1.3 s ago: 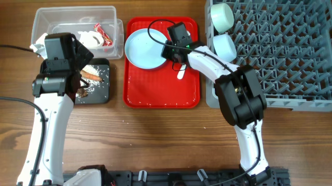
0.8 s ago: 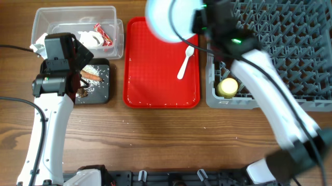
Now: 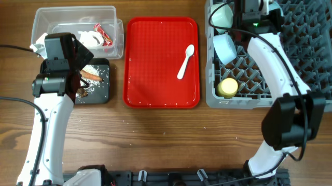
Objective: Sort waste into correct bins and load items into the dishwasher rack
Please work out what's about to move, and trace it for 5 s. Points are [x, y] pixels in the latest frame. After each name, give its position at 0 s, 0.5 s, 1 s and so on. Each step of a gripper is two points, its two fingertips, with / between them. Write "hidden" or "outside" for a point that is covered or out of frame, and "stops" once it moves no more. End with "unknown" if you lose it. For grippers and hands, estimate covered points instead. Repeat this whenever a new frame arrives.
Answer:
light blue plate: [265, 23] [256, 34] stops
white plastic spoon: [186, 61] [186, 61] [186, 61] [186, 61] [185, 61] [203, 64] [235, 69] [255, 74] [255, 80] stops
robot's right gripper: [283, 20]/[283, 20] [251, 27]/[278, 20] [170, 42]/[188, 43] [183, 60]/[189, 63] [186, 58]/[187, 58] [180, 57]/[180, 57] [260, 57]/[260, 58] [269, 67]/[270, 73] [253, 46]/[280, 59] [267, 75]/[304, 79] [238, 92]/[265, 90]

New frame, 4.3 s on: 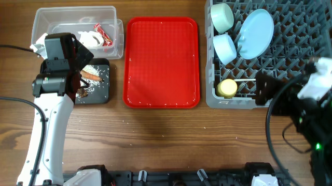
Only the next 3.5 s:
robot's left gripper: [59, 69]/[80, 49] [59, 69]/[80, 49] [59, 69]/[80, 49] [59, 69]/[80, 49] [57, 67]/[83, 52] [80, 96]/[107, 93] [86, 99]/[111, 97] [86, 99]/[111, 97]
robot's right gripper: [258, 75]/[291, 79] [250, 79]/[281, 79] [236, 95]/[261, 94] stops

